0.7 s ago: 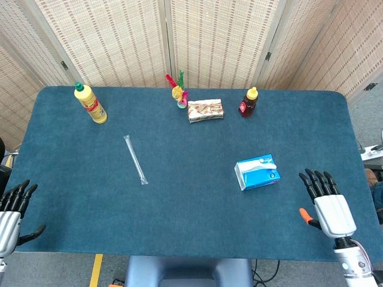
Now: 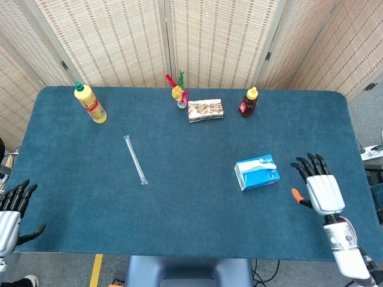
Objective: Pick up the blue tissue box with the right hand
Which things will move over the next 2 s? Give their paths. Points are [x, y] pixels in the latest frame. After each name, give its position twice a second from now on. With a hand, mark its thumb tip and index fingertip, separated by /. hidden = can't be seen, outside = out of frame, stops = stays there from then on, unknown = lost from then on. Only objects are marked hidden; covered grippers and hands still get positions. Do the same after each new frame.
white tissue sheet: [258, 166] [258, 166] [256, 167] [253, 168] [250, 176]
right robot hand: [293, 190]/[291, 164] [272, 175]/[269, 156] [266, 174]/[266, 167] [264, 174]/[265, 168] [269, 185]/[269, 177]

